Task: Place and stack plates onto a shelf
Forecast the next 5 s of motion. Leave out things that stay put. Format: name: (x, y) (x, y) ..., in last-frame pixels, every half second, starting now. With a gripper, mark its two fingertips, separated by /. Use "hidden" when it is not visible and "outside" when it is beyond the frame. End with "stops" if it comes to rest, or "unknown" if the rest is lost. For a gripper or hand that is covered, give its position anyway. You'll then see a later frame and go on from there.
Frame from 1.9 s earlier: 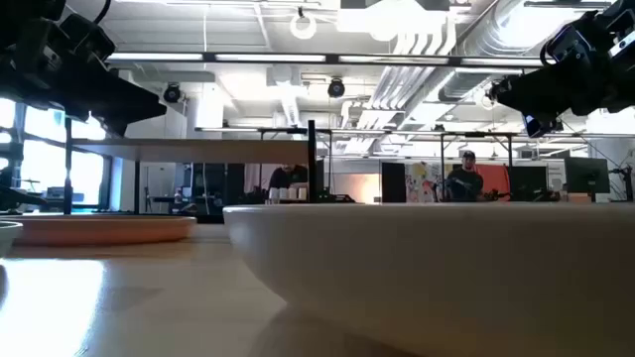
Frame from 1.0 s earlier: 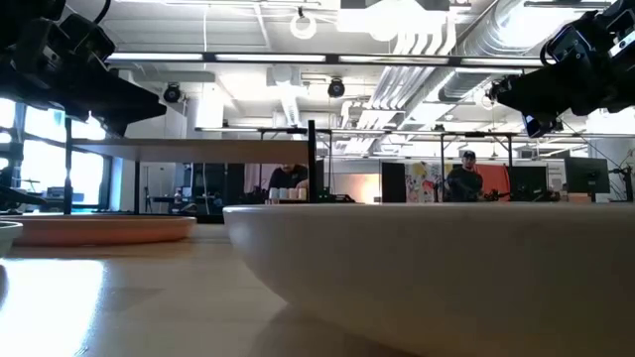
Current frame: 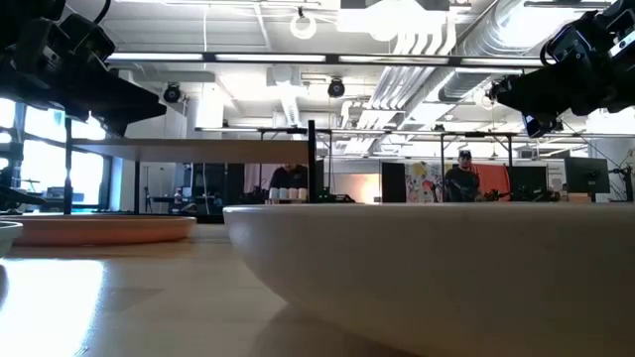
robot's left gripper: (166, 110)/(159, 102) (166, 110)/(159, 102) (166, 110)/(159, 102) (166, 110)/(159, 102) (168, 104)/(162, 95) (172, 66)/(166, 51) (176, 75)/(175, 62) (169, 56)/(170, 42) outside outside outside
robot's right gripper: (508, 87)/(498, 98) (508, 87)/(498, 98) (508, 87)/(498, 98) (508, 87)/(498, 98) (507, 85)/(498, 97) (497, 36)/(490, 52) (501, 14)/(496, 29) (499, 27)/(496, 41) outside/(490, 9) outside (404, 49)/(406, 54)

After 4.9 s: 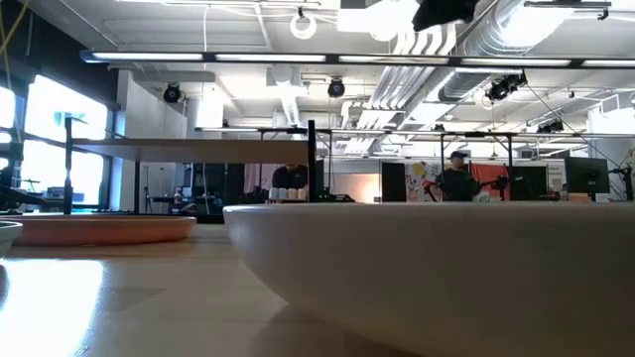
pink plate: hidden hidden hidden hidden hidden hidden hidden hidden (401, 210) (388, 180) (380, 144)
robot's right gripper: (408, 32)/(410, 37) (394, 105)/(395, 107) (389, 165)/(388, 165) (392, 197)/(391, 197) (396, 216)/(394, 215) (399, 227)/(397, 225) (398, 226)/(398, 226) (401, 215)/(401, 215) (395, 191)/(395, 191) (379, 157)/(379, 157) (385, 132)/(385, 132)

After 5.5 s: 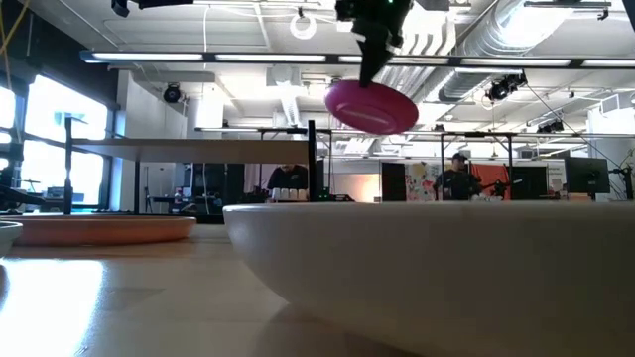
pink plate: (372, 107) (321, 78) (281, 76) (254, 93) (257, 118) (261, 122) (263, 122) (266, 121) (258, 132) stops
robot's left gripper: outside outside outside outside outside outside outside outside outside (200, 29)/(203, 17) (185, 84)/(188, 73)
robot's right gripper: (359, 86)/(359, 86) (318, 56)/(318, 56) (289, 59)/(289, 59) (268, 79)/(268, 79) (276, 109)/(276, 109) (281, 114)/(281, 114) (286, 118)/(286, 118) (288, 119)/(288, 119) (289, 119)/(287, 117) (291, 110)/(290, 108) (325, 92)/(325, 92)

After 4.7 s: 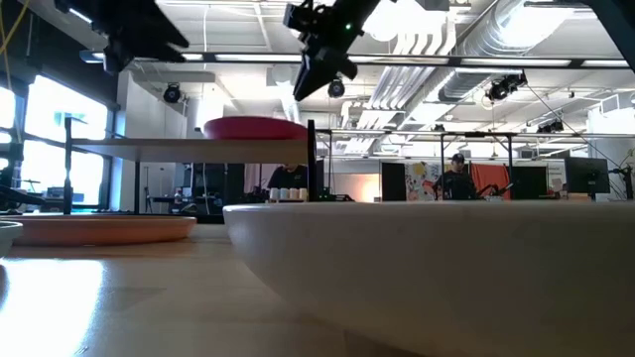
orange plate: hidden hidden hidden hidden hidden hidden hidden (375, 191) (349, 164) (315, 130) (296, 108)
robot's left gripper: (185, 63)/(188, 51) (187, 95)/(190, 86) (232, 115)/(241, 103) (272, 145)/(283, 131) (279, 186)/(291, 172) (293, 216)/(306, 205) (296, 237)/(308, 229) (305, 205)/(306, 205) (263, 155)/(263, 155) (243, 115)/(243, 115) (255, 103)/(256, 103)
robot's right gripper: (297, 98)/(295, 96) (344, 94)/(345, 97) (398, 103)/(400, 107) (398, 91)/(400, 94) (397, 91)/(398, 94) (397, 91)/(398, 94) (396, 91)/(397, 94) (393, 90)/(394, 93) (368, 84)/(371, 90) (332, 64)/(336, 75) (331, 71)/(337, 82)

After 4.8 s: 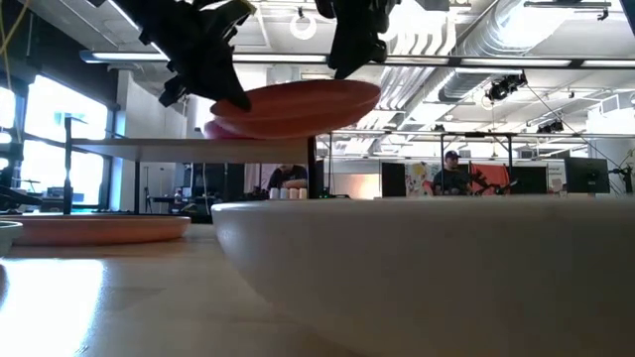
orange plate: (296, 109) (297, 106) (299, 102) (300, 90) (297, 59) (285, 85) (281, 87) (267, 73) (279, 53) (292, 38) (283, 55)
robot's left gripper: (251, 107)/(252, 107) (256, 101)/(257, 101) (256, 102)/(257, 101) (261, 106)/(263, 104) (268, 84)/(272, 71) (255, 58)/(258, 46) (255, 17)/(256, 3) (252, 21)/(255, 9) (249, 15)/(253, 7) (244, 20)/(249, 13) (240, 24)/(246, 17)
robot's right gripper: (331, 69)/(336, 80) (332, 74)/(336, 80) (334, 77)/(334, 78) (335, 80)/(335, 80) (336, 80)/(336, 80) (335, 81)/(335, 81) (333, 85)/(333, 85) (312, 80)/(312, 80) (316, 66)/(316, 66) (325, 52)/(325, 52) (323, 60)/(323, 60)

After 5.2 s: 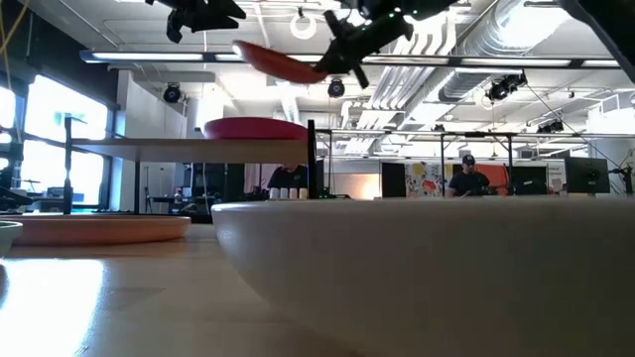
orange plate: (280, 62) (262, 97) (259, 114) (258, 117) (257, 118) (258, 119) (258, 120) (258, 121) stops
robot's right gripper: (311, 73)/(311, 73) (294, 103)/(294, 103) (294, 114)/(294, 114) (294, 117)/(294, 117) (293, 116)/(293, 116) (293, 116)/(293, 116) (295, 118)/(295, 118) (295, 118)/(296, 118) (295, 118)/(296, 118) (290, 109)/(295, 114) (283, 78)/(287, 87)

